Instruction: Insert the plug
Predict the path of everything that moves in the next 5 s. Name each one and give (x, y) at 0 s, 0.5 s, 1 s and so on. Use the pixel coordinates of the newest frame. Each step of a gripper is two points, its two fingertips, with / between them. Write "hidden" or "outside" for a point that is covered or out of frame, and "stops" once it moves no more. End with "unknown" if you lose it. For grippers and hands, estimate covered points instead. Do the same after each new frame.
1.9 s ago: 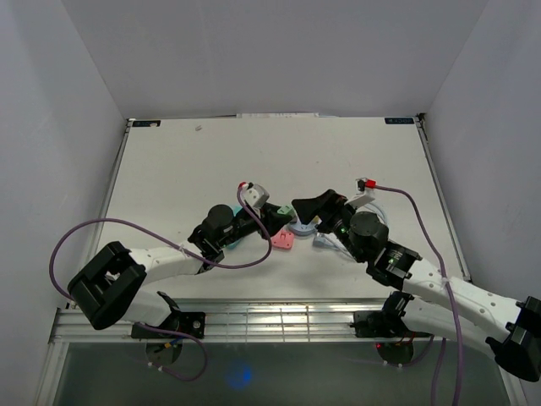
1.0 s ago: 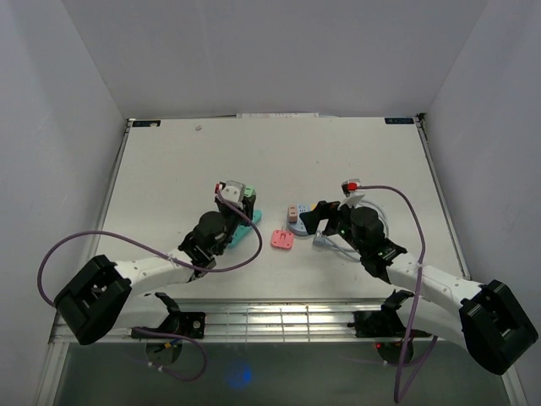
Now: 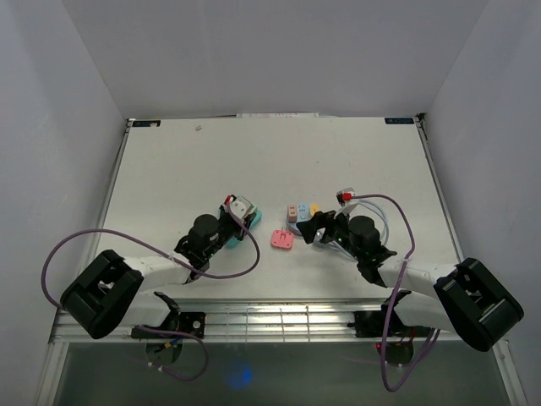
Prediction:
green plug adapter: (249, 211) (249, 210) (250, 209) (250, 208) (250, 208) (250, 208) (250, 208) (256, 210) (270, 217) (277, 220) (275, 223)
teal triangular power strip: (238, 224) (238, 224) (238, 224) (238, 224) (238, 224) (238, 224) (238, 224) (243, 226) (256, 232) (263, 235) (262, 234)
robot's left gripper: (249, 208)/(256, 213) (248, 208)/(255, 213) (248, 206)/(254, 211) (249, 205)/(255, 210) (248, 204)/(254, 209) (248, 205)/(255, 210) (248, 206)/(254, 211) (249, 207)/(255, 212) (269, 217)/(275, 223) (276, 217)/(281, 224) (276, 218)/(281, 225)

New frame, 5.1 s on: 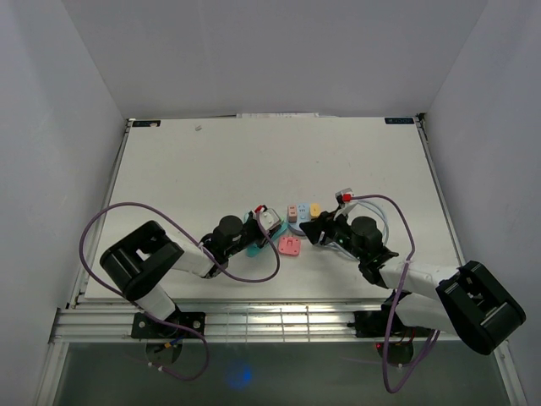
robot's left gripper: (276, 218)/(281, 225) (277, 219)/(281, 226) (277, 219)/(281, 226) (277, 219)/(281, 226) (277, 219)/(282, 226) (277, 218)/(282, 225) (276, 218)/(281, 225) (277, 218)/(281, 225) (276, 219)/(281, 225) (273, 219)/(280, 229) (264, 208)/(282, 229)
robot's right gripper: (300, 223)/(311, 219) (284, 216)/(284, 215) (276, 218)/(276, 218) (277, 213)/(277, 212) (275, 219)/(276, 219) (278, 205)/(279, 205) (282, 234)/(283, 234) (281, 205)/(281, 205) (274, 215)/(274, 215) (285, 207)/(286, 207) (294, 213)/(303, 212)

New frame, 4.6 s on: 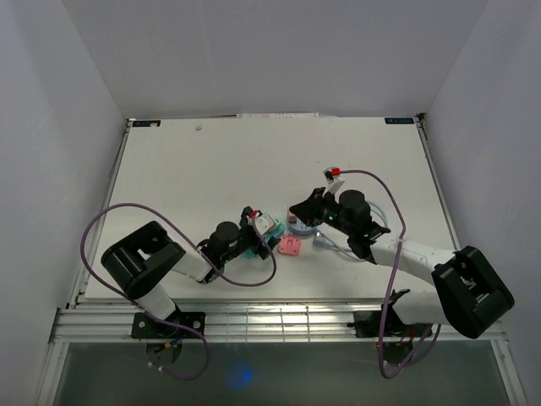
pink square plug adapter: (289, 246) (289, 246) (289, 246) (288, 247) (292, 250) (299, 247) (305, 240) (303, 237) (300, 236) stops
robot's left gripper: (266, 218)/(281, 238) (260, 205)/(279, 225) (242, 195)/(267, 203) (223, 195)/(248, 195) (221, 197)/(247, 197) (233, 201)/(257, 203) (269, 209)/(285, 218) (288, 221)/(299, 231) (294, 228)/(301, 234) (301, 232)/(302, 232) (301, 233)/(303, 235)
robot's right gripper: (290, 207)/(291, 207) (293, 224)/(309, 221) (286, 246)/(311, 241) (278, 245)/(306, 243) (282, 243)/(303, 243) (289, 247)/(310, 243) (295, 239)/(314, 228) (292, 238)/(310, 224) (287, 241)/(304, 226) stops

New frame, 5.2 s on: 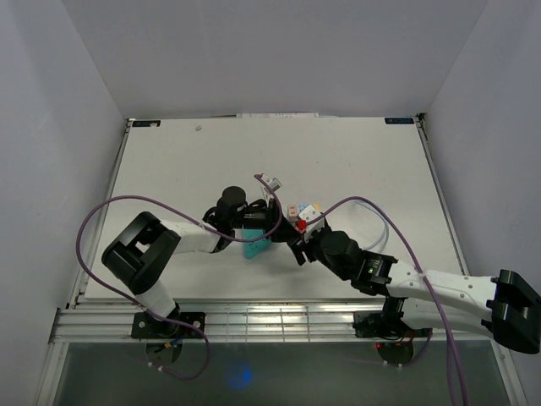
pink square plug adapter: (298, 235) (298, 235) (297, 235) (289, 233) (286, 233) (284, 234) (281, 236) (281, 237) (284, 237) (289, 236) (298, 235)
robot's left gripper: (300, 233)/(303, 238) (300, 234)/(301, 236) (302, 236)/(303, 238) (286, 228)/(287, 230) (285, 228)/(285, 230) (285, 230)/(284, 231) (281, 234)/(281, 235) (281, 234)/(281, 235) (281, 232)/(280, 237) (269, 225)/(271, 233) (241, 201)/(253, 205)
robot's right gripper: (289, 241)/(306, 225) (288, 240)/(305, 225) (285, 241)/(306, 222) (289, 240)/(312, 223) (293, 240)/(306, 229) (287, 241)/(295, 231) (284, 241)/(291, 232) (282, 241)/(287, 234) (281, 242)/(283, 239) (288, 241)/(291, 238) (300, 239)/(303, 237)

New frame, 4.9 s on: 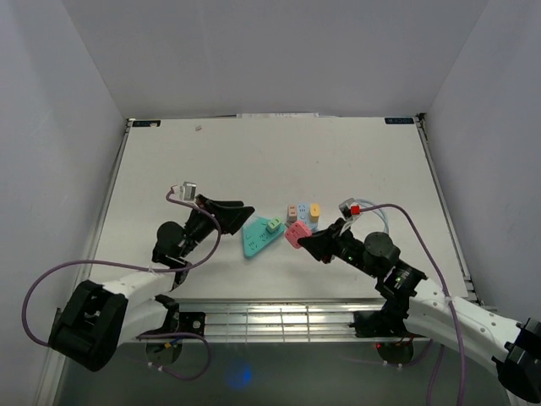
teal triangular power strip: (260, 234) (260, 234) (260, 235) (264, 245) (265, 248) (265, 248) (267, 249) (268, 251) stops
pink square plug adapter: (298, 234) (302, 241) (308, 246) (298, 250) (287, 250) (283, 259) (280, 261) (279, 261) (288, 261) (285, 260) (282, 260)
robot's left gripper: (243, 202)/(253, 207) (244, 195)/(261, 193) (253, 201)/(265, 200) (245, 229)/(250, 228) (248, 237)/(254, 236) (237, 230)/(249, 227) (240, 233)/(252, 231) (245, 244)/(253, 243) (245, 246)/(255, 246) stops
robot's right gripper: (299, 239)/(302, 236) (304, 245)/(308, 243) (309, 251)/(312, 248) (299, 250)/(303, 248) (285, 251)/(289, 249) (282, 261)/(287, 261) (277, 263)/(283, 264) (278, 261)/(283, 261) (286, 261)/(292, 260) (284, 260)/(289, 259) (280, 260)/(285, 260)

